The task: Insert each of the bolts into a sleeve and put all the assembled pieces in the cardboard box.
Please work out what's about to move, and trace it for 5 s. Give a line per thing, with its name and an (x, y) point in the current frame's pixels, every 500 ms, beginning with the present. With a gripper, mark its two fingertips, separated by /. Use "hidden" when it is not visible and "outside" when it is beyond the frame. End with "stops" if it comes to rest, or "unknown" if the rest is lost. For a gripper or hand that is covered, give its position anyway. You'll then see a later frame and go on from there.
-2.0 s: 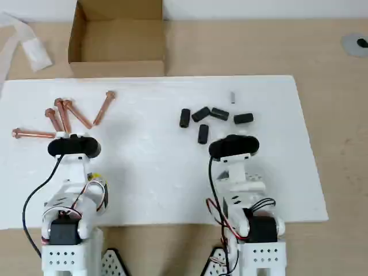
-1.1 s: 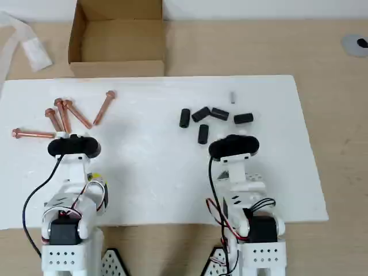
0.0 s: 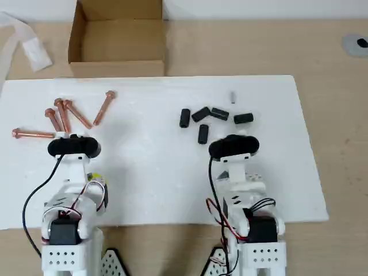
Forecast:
copper bolt: (33, 134) (33, 134) (33, 134) (33, 134) (33, 134) (33, 134) (33, 134) (37, 127) (42, 118) (45, 112) (49, 106)
left gripper: (75, 154)/(82, 154) (75, 154)/(82, 154) (71, 150)/(79, 150) (24, 137)/(35, 134) (9, 137)/(20, 139) (10, 136)/(20, 145) (11, 133)/(18, 143) (17, 124)/(23, 139) (26, 115)/(33, 128) (35, 108)/(45, 111) (44, 100)/(56, 94)
right gripper: (228, 153)/(235, 152) (228, 153)/(235, 152) (227, 153)/(234, 152) (231, 149)/(239, 149) (223, 130)/(233, 126) (218, 120)/(230, 115) stops

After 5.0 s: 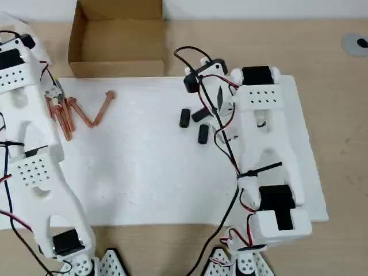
copper bolt: (49, 106) (49, 108) (50, 113) (50, 114) (55, 113) hidden hidden hidden (35, 147) (36, 150) (36, 150)
copper bolt: (63, 122) (63, 122) (63, 122) (70, 122) (81, 121) stops
left gripper: (44, 100)/(56, 94) (43, 99)/(54, 94) (42, 105)/(53, 101) (43, 109)/(56, 106) (49, 110)/(59, 108) (41, 120)/(50, 117) (36, 126)/(44, 124) (32, 131)/(40, 129) (30, 137)/(37, 135) stops
right gripper: (217, 121)/(229, 116) (217, 121)/(229, 116) (217, 121)/(229, 116) (217, 121)/(229, 116) (217, 121)/(229, 116) (216, 130)/(228, 124) (209, 133)/(223, 128) (200, 134)/(217, 130) (194, 134)/(212, 130) (192, 129)/(209, 125) (191, 127)/(208, 123)

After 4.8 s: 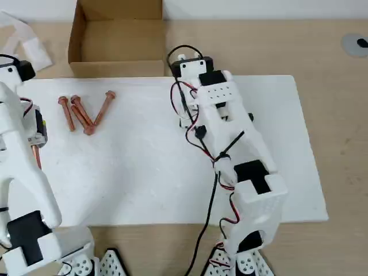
black sleeve: (201, 132) (200, 132) (199, 133) (199, 134) (198, 135) (196, 136) (195, 137) hidden (194, 137) stops
right gripper: (191, 126)/(209, 123) (191, 127)/(208, 124) (190, 128)/(207, 125) (189, 128)/(206, 124) (187, 128)/(204, 124) (185, 130)/(202, 125) (183, 132)/(199, 125) (182, 133)/(198, 125) (183, 133)/(199, 125) (185, 136)/(201, 128) (185, 135)/(201, 128)

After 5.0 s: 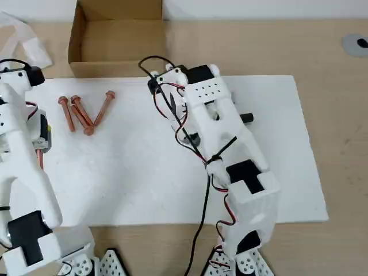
copper bolt: (39, 151) (39, 151) (39, 151) (39, 151) (39, 155) (40, 160) (40, 165) (40, 165) (40, 165) (40, 165) (29, 149)
black sleeve: (194, 137) (195, 137) (195, 137) (195, 137) (193, 133) (190, 128) (190, 128) (191, 129) (190, 130) (189, 130) (186, 125)
left gripper: (35, 140)/(42, 139) (35, 140)/(42, 139) (35, 140)/(42, 139) (35, 140)/(42, 139) (35, 145)/(42, 143) (35, 149)/(43, 148) (35, 154)/(43, 153) (35, 154)/(43, 153) (35, 154)/(43, 153) (35, 154)/(43, 153) (25, 143)/(33, 141)
right gripper: (185, 135)/(201, 128) (188, 128)/(204, 122) (191, 130)/(207, 123) (189, 130)/(205, 123) (186, 122)/(202, 116) (183, 115)/(200, 109) (184, 127)/(200, 121) (184, 129)/(198, 122) (184, 131)/(195, 125) (183, 131)/(194, 126) (180, 126)/(191, 121)

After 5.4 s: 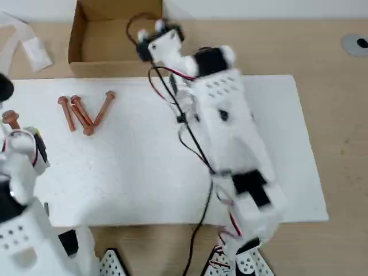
copper bolt: (16, 128) (56, 112) (96, 96) (128, 106) (147, 117) (151, 120) (151, 114) (145, 104) (149, 104) (155, 106) (152, 119)
black sleeve: (182, 118) (173, 124) (163, 129) (162, 132) (162, 132) (162, 132) (162, 132) (162, 132) hidden hidden (162, 133)
left gripper: (11, 129)/(21, 126) (51, 112)/(62, 109) (91, 95)/(104, 92) (122, 104)/(136, 104) (141, 115)/(155, 115) (144, 117)/(157, 118) (145, 113)/(157, 115) (141, 104)/(153, 106) (145, 104)/(156, 106) (151, 105)/(162, 108) (147, 119)/(159, 121)
right gripper: (177, 119)/(187, 114) (166, 126)/(178, 119) (156, 132)/(169, 123) (155, 135)/(168, 125) stops

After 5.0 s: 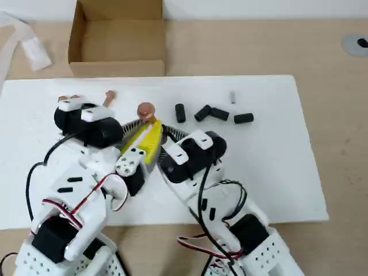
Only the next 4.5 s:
copper bolt: (152, 119) (154, 122) (167, 118) hidden hidden hidden (154, 42) (155, 40) hidden hidden
black sleeve: (162, 133) (160, 133) (167, 125) hidden hidden hidden hidden hidden hidden hidden
left gripper: (147, 119)/(159, 121) (140, 129)/(163, 132) (120, 144)/(145, 152) (86, 140)/(111, 143) (48, 131)/(73, 127) (34, 126)/(58, 120) (34, 126)/(58, 119) (37, 116)/(57, 111) (41, 101)/(56, 96) (55, 107)/(67, 103)
right gripper: (154, 137)/(166, 126) (154, 136)/(166, 126) (158, 125)/(176, 117) (149, 83)/(165, 76) (136, 34)/(150, 28) (135, 24)/(147, 18) (140, 40)/(153, 35) (140, 34)/(157, 28) (141, 29)/(162, 22) (142, 31)/(163, 24)

